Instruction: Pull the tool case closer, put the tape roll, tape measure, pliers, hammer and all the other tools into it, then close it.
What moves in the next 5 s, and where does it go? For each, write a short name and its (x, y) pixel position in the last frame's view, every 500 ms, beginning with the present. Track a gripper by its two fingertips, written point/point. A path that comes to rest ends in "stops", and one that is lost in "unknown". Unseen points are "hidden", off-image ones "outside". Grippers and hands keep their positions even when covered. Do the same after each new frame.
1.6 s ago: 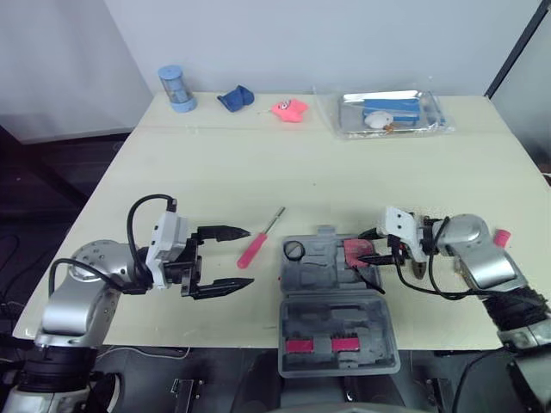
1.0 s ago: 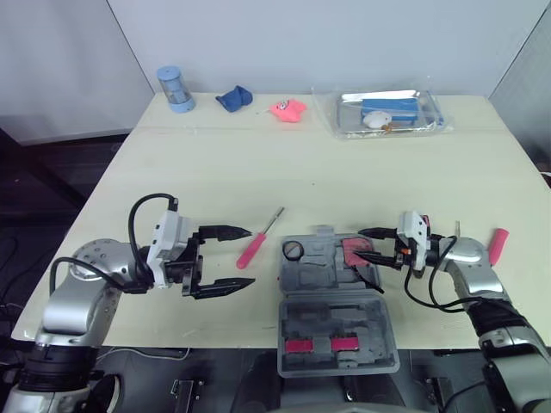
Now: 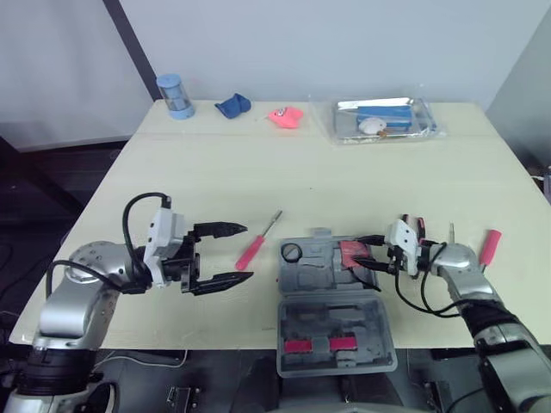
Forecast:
pink and black pliers: (415, 247) (416, 247) (417, 246) (418, 246) (418, 246) (417, 246) (409, 243) (393, 238) (372, 240) (336, 268) (325, 275)
left gripper: (248, 228)/(254, 273) (234, 235)/(244, 275) (219, 242)/(234, 278) (205, 249)/(224, 280) (225, 246)/(237, 285) (257, 237)/(259, 287) (266, 232)/(266, 285) (263, 233)/(262, 285) (257, 234)/(255, 286) (240, 240)/(235, 290) (233, 245)/(227, 294)
right gripper: (352, 258)/(355, 239) (377, 262)/(388, 244) (401, 266)/(421, 248) (426, 269)/(453, 252) (420, 262)/(452, 250) (403, 254)/(434, 249) (398, 254)/(422, 250) (394, 252)/(409, 244) (384, 254)/(389, 243) (351, 274)/(352, 260) (337, 278)/(339, 271)

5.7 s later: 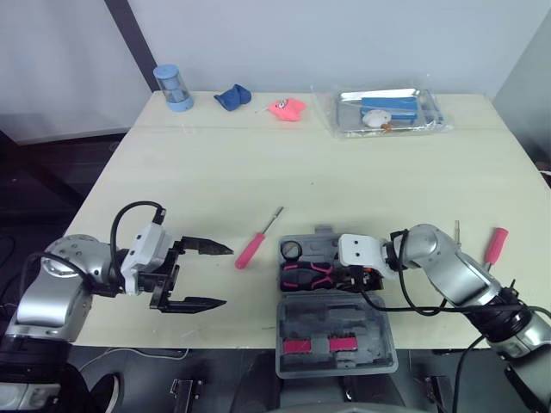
left gripper: (234, 252)/(227, 302) (234, 250)/(228, 299) (232, 250)/(226, 299) (234, 251)/(230, 298) (235, 255)/(235, 300) (204, 263)/(215, 297) (163, 271)/(185, 293) (182, 279)/(202, 300) (216, 291)/(228, 305) (249, 303)/(254, 309) (272, 308)/(272, 310)
right gripper: (334, 286)/(332, 270) (323, 273)/(318, 253) (322, 266)/(320, 262) (323, 268)/(322, 263) (343, 268)/(342, 264) (431, 276)/(436, 272) (516, 296)/(536, 288) (487, 302)/(513, 289) (443, 299)/(460, 290) (399, 297)/(406, 292) (373, 295)/(373, 293)

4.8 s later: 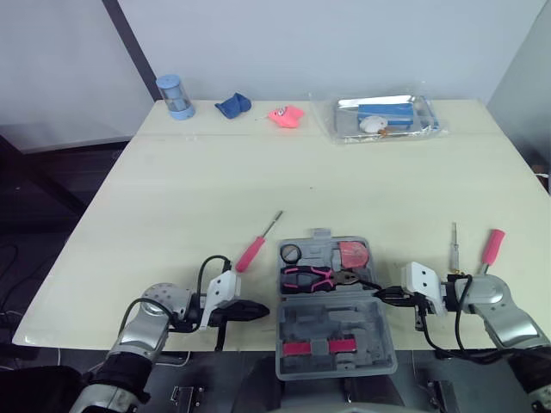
grey tool case: (332, 305) (333, 305) (332, 304) (334, 302) (336, 292) (335, 284) (333, 276) (332, 271) (331, 270) (329, 269) (326, 268)
pink tape measure: (354, 254) (354, 254) (354, 253) (354, 252) (360, 245) (360, 239) (359, 233) (358, 229) (357, 228) (355, 227) (350, 226)
pink and black pliers: (319, 279) (320, 278) (320, 277) (321, 276) (326, 267) (326, 259) (325, 253) (324, 249) (323, 247) (321, 246) (318, 246)
left gripper: (269, 311)/(269, 312) (275, 304)/(275, 307) (283, 298)/(283, 301) (288, 295)/(288, 297) (293, 283)/(293, 285) (293, 274)/(293, 277) (292, 268)/(292, 270) (292, 263)/(292, 265) (291, 262)/(291, 264) stops
right gripper: (373, 295)/(374, 293) (372, 295)/(373, 293) (371, 295)/(372, 292) (372, 293)/(372, 290) (375, 285)/(376, 282) (374, 278)/(374, 276) (372, 272)/(372, 270) (370, 268)/(371, 265) (369, 266)/(370, 264) (366, 265)/(367, 263) (362, 263)/(363, 260)

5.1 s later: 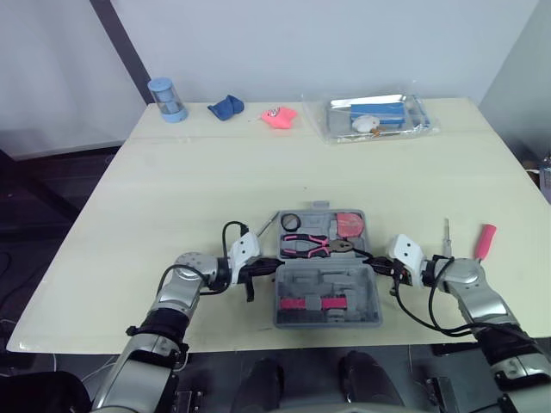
left gripper: (286, 262)/(286, 263) (285, 262)/(285, 263) (285, 261)/(285, 262) (282, 260)/(282, 263) (271, 262)/(271, 265) (216, 257)/(225, 266) (153, 278)/(177, 293) (165, 264)/(189, 286) (208, 241)/(222, 276) (254, 223)/(257, 271) (264, 222)/(265, 273)
right gripper: (362, 262)/(362, 260) (362, 261)/(362, 259) (361, 260)/(362, 258) (364, 260)/(364, 257) (378, 260)/(379, 257) (443, 268)/(446, 263) (514, 312)/(533, 298) (513, 302)/(543, 286) (474, 269)/(507, 259) (434, 238)/(466, 236) (441, 249)/(455, 246)

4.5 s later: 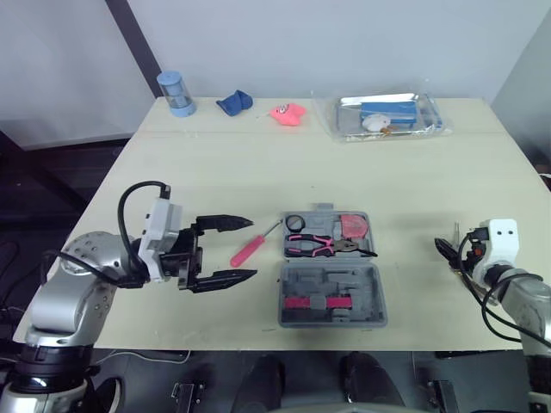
clear tester screwdriver: (456, 249) (451, 247) (432, 266) (417, 282) (418, 285) (418, 285) (418, 285) (418, 285) (418, 286) (420, 287) (422, 289)
left gripper: (254, 223)/(257, 271) (264, 222)/(265, 273) (269, 229)/(267, 284) (270, 238)/(264, 296) (270, 243)/(263, 302) (267, 240)/(263, 297) (268, 240)/(265, 297) (269, 245)/(265, 302) (272, 248)/(265, 305) (275, 245)/(268, 303) (278, 243)/(270, 302)
right gripper: (434, 238)/(466, 236) (441, 249)/(455, 246) (427, 269)/(434, 266) (413, 282)/(421, 279) (399, 283)/(430, 278) (430, 289)/(442, 255) (442, 305)/(414, 268) (437, 302)/(409, 278) (431, 297)/(408, 283) (424, 292)/(413, 282) (417, 286)/(418, 280)

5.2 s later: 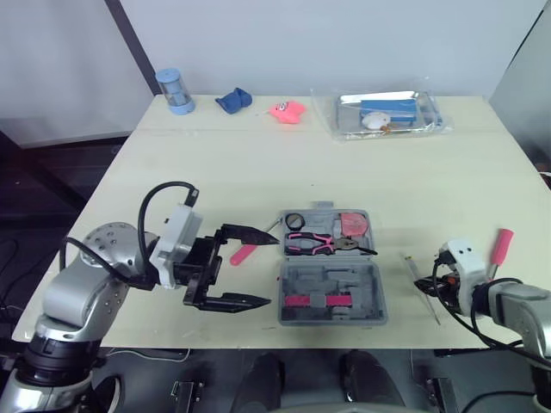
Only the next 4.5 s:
clear tester screwdriver: (423, 290) (417, 282) (412, 276) (412, 276) (403, 271) (351, 248) (332, 263) (322, 269) (316, 271) (315, 271)
left gripper: (280, 242)/(271, 301) (279, 243)/(272, 302) (278, 244)/(272, 302) (275, 243)/(269, 300) (266, 243)/(261, 298) (240, 247)/(236, 297) (225, 247)/(224, 293) stops
right gripper: (414, 284)/(420, 280) (405, 284)/(425, 275) (400, 282)/(426, 272) (408, 276)/(417, 271) (400, 272)/(405, 267) (350, 254)/(352, 245) (328, 266)/(330, 260) (315, 272)/(316, 266) (306, 274)/(307, 267) (304, 274)/(305, 268)

